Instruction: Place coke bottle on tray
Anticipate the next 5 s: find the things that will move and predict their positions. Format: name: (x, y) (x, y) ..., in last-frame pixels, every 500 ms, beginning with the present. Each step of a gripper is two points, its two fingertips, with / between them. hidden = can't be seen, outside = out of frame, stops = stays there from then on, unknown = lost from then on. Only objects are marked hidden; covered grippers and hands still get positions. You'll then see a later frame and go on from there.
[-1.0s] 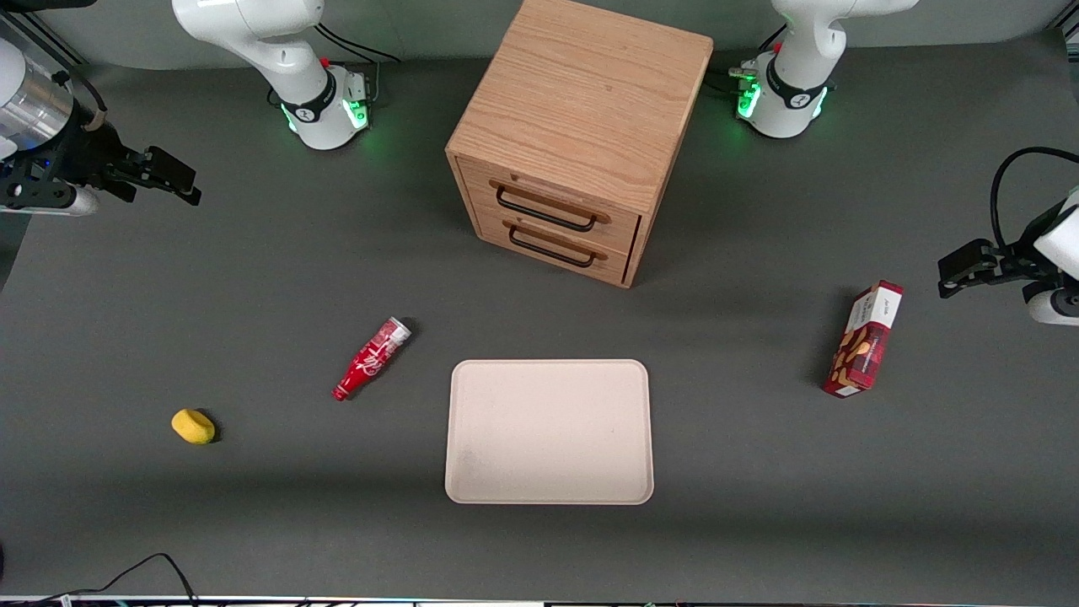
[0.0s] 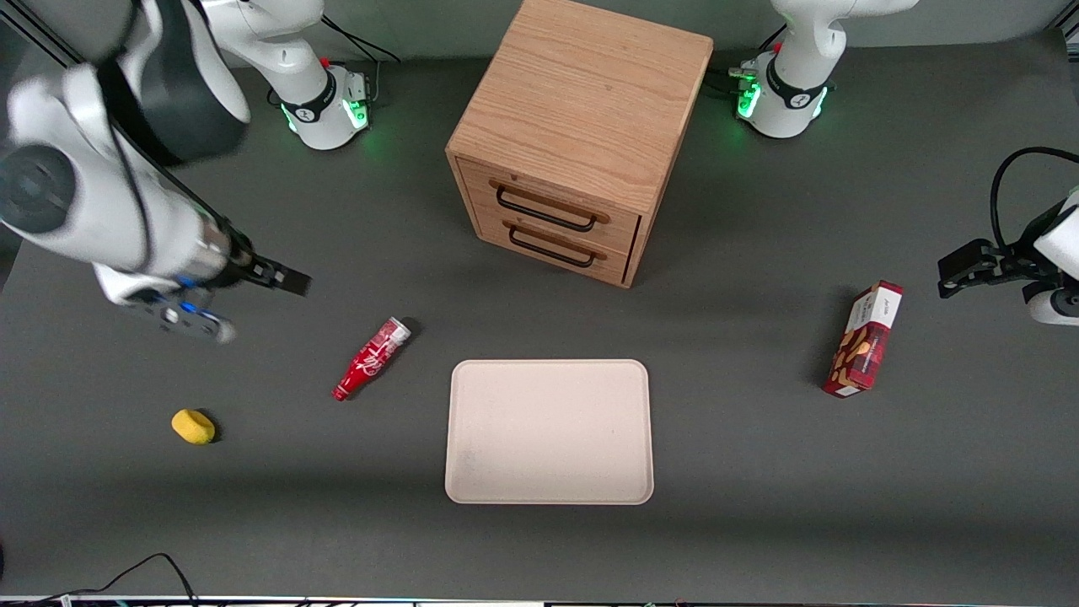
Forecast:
red coke bottle: (374, 356) (374, 356) (374, 356) (374, 356) (374, 356) (374, 354) (374, 354) (336, 338) (296, 315) (255, 287) (338, 340)
gripper: (249, 269)/(303, 287) (319, 333)/(358, 362) (342, 339)/(375, 369) (353, 345)/(383, 375) (355, 341)/(385, 370) (359, 343)/(385, 368) (365, 347)/(383, 364) (342, 341)/(361, 359) (271, 297)/(295, 319) (236, 266)/(264, 287) (328, 340)/(357, 356)

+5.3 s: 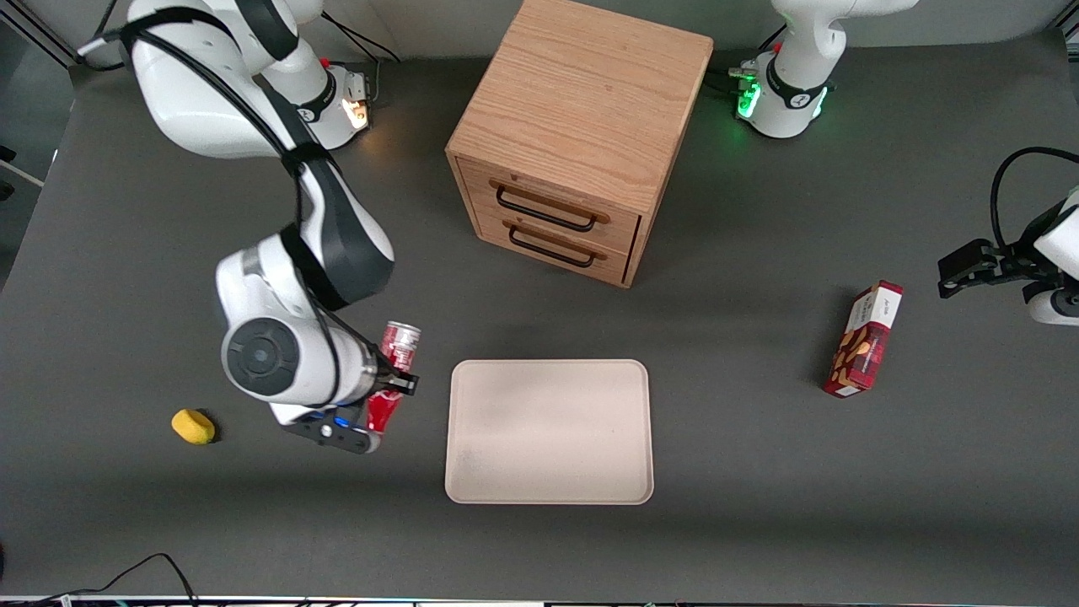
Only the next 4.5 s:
red coke bottle: (391, 374) (444, 402) (464, 417) (470, 418) (475, 420) (479, 420) (479, 420) (485, 419) (498, 418) (506, 418)
gripper: (376, 371)/(406, 380) (431, 402)/(459, 404) (451, 414)/(477, 414) (459, 417)/(485, 417) (447, 419)/(492, 418) (447, 419)/(492, 419) (445, 418)/(491, 417) (427, 395)/(476, 394) (374, 363)/(428, 367) (266, 274)/(324, 278)

